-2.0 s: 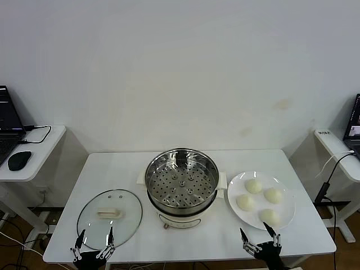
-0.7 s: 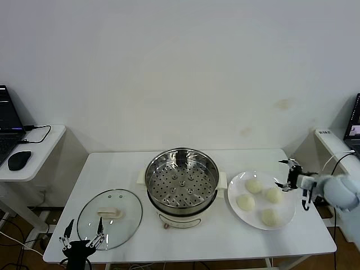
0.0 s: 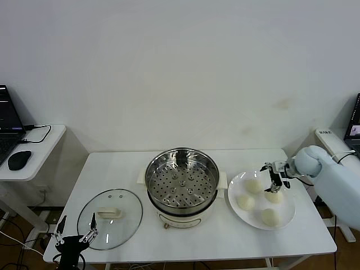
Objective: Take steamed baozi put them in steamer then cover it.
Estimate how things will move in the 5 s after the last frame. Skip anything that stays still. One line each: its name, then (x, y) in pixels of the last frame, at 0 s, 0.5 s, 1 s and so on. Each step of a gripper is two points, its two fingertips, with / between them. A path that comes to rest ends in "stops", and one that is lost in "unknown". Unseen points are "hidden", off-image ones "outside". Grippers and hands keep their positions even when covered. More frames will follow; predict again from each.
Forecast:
white baozi: (254, 186) (254, 186) (254, 186) (255, 183) (249, 161) (215, 144) (185, 155) (180, 162) (179, 164) stops
robot's left gripper: (65, 216)/(93, 213) (63, 215)/(91, 213) (63, 216)/(91, 213) (62, 216)/(91, 213) (64, 213)/(93, 210) (61, 212)/(90, 209) (57, 212)/(86, 208) (57, 212)/(86, 208) (56, 212)/(85, 208) (56, 209)/(85, 206) (56, 208)/(85, 205)
robot's right gripper: (260, 175)/(263, 194) (256, 177)/(260, 195) (254, 179)/(257, 193) (256, 177)/(258, 189) (245, 146)/(249, 160) (202, 136)/(209, 149) (177, 153)/(189, 163) (175, 160)/(187, 167) (173, 154)/(191, 164) (206, 141)/(218, 160) (243, 164)/(250, 185)

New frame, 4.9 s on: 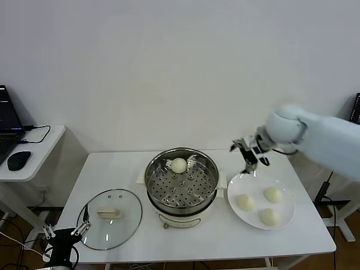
white baozi: (245, 202) (245, 202) (245, 202) (245, 202) (246, 200) (249, 175) (207, 157) (176, 167) (164, 176) (164, 179) (164, 181)
robot's left gripper: (57, 208)/(86, 205) (54, 211)/(83, 207) (51, 212)/(80, 208) (51, 212)/(81, 208) (51, 212)/(81, 208) (55, 207)/(84, 204) (54, 205)/(83, 201) (47, 203)/(77, 199) (45, 204)/(75, 199) (48, 201)/(78, 197) (50, 202)/(80, 198)
robot's right gripper: (239, 159)/(247, 180) (253, 182)/(259, 202) (248, 192)/(254, 211) (244, 194)/(249, 211) (247, 192)/(251, 207) (244, 161)/(248, 177) (200, 146)/(203, 164) (168, 164)/(170, 180) (164, 170)/(165, 189) (183, 156)/(187, 177) (237, 167)/(245, 189)

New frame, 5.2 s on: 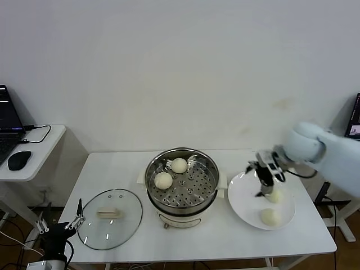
white baozi: (270, 217) (270, 217) (270, 217) (270, 216) (268, 208) (254, 178) (212, 154) (178, 171) (179, 182) (179, 193) (179, 197)
robot's left gripper: (50, 203)/(80, 199) (50, 206)/(80, 202) (47, 205)/(77, 201) (47, 205)/(77, 201) (45, 204)/(75, 200) (45, 201)/(75, 197) (39, 201)/(70, 196) (31, 201)/(63, 195) (29, 202)/(61, 196) (29, 201)/(61, 195) (28, 197)/(61, 191)
robot's right gripper: (254, 180)/(262, 202) (274, 201)/(281, 223) (271, 205)/(278, 226) (269, 208)/(273, 225) (269, 203)/(273, 217) (253, 162)/(256, 176) (202, 147)/(208, 162) (173, 170)/(185, 182) (173, 188)/(188, 195) (172, 187)/(194, 196) (197, 156)/(214, 172)

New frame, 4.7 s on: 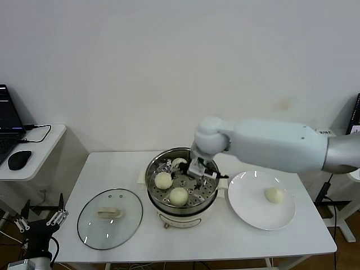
white baozi: (274, 195) (274, 195) (274, 195) (274, 195) (274, 195) (269, 182) (265, 168) (234, 158) (202, 161) (197, 177) (197, 179)
robot's left gripper: (28, 200)/(60, 194) (31, 195)/(63, 190) (37, 196)/(68, 192) (33, 199)/(65, 194) (31, 199)/(63, 195) (31, 199)/(63, 194) (35, 196)/(66, 192) (36, 196)/(68, 192) (32, 200)/(64, 194) stops
robot's right gripper: (176, 175)/(197, 187) (222, 151)/(235, 170) (269, 170)/(277, 190) (282, 183)/(288, 203) (276, 186)/(280, 205) (275, 187)/(277, 201) (271, 169)/(274, 184) (232, 142)/(235, 159) (200, 156)/(202, 173) (200, 171)/(201, 187) (200, 169)/(201, 188)

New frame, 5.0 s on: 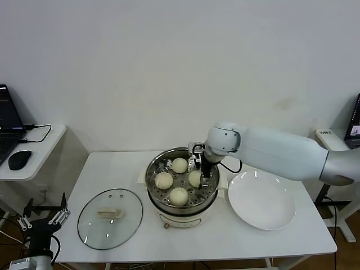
glass lid with cream handle: (110, 219) (110, 219) (110, 219) (110, 219) (110, 219) (110, 219) (110, 219) (110, 219) (110, 219) (107, 217) (92, 208)
robot's left gripper: (31, 198)/(63, 193) (34, 195)/(65, 191) (43, 196)/(74, 192) (52, 198)/(81, 196) (60, 191)/(86, 198) (87, 200)/(97, 213) (100, 205)/(106, 219) (105, 199)/(109, 213) (107, 193)/(110, 204) (107, 197)/(109, 200) (96, 190)/(96, 191)
robot's right gripper: (200, 169)/(201, 188) (203, 156)/(204, 177) (224, 144)/(216, 166) (251, 145)/(232, 160) (279, 179)/(257, 184) (296, 203)/(272, 204) (305, 217)/(280, 216) (306, 222)/(280, 221) (304, 226)/(279, 225) (302, 226)/(277, 225) (298, 225)/(274, 225)

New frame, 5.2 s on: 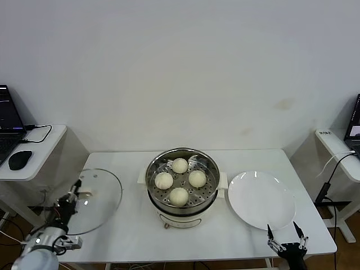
glass lid with cream handle: (84, 202) (110, 191) (135, 179) (159, 174) (176, 176) (182, 177) stops
robot's left gripper: (83, 182)/(84, 183) (85, 155)/(86, 157) (126, 151)/(127, 153) (156, 149)/(156, 151) (176, 149)/(176, 150) (182, 152)/(182, 154) (183, 155)/(183, 156) (182, 154)/(182, 156) (180, 152)/(181, 158) (172, 152)/(177, 168) (149, 160)/(167, 176)
robot's right gripper: (297, 224)/(272, 225) (289, 220)/(264, 223) (286, 221)/(261, 223) (282, 224)/(258, 227) (278, 226)/(255, 229) (277, 226)/(254, 230) (276, 226)/(253, 230) (276, 226)/(253, 230) (275, 226)/(252, 230) (275, 227)/(252, 231) (271, 228)/(248, 233)

